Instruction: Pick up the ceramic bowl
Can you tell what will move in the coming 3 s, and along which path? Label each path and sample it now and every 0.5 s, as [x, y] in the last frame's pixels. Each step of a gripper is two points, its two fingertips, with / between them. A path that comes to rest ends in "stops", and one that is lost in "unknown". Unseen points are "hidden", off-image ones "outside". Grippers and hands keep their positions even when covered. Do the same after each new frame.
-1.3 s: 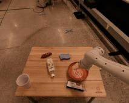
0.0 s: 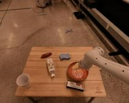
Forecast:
robot's right gripper: [85, 68]/[72, 68] [85, 68]/[72, 68] [87, 69]/[74, 68] [90, 70]/[77, 69] [88, 72]/[78, 71] [85, 72]/[83, 72] [85, 70]/[84, 69]

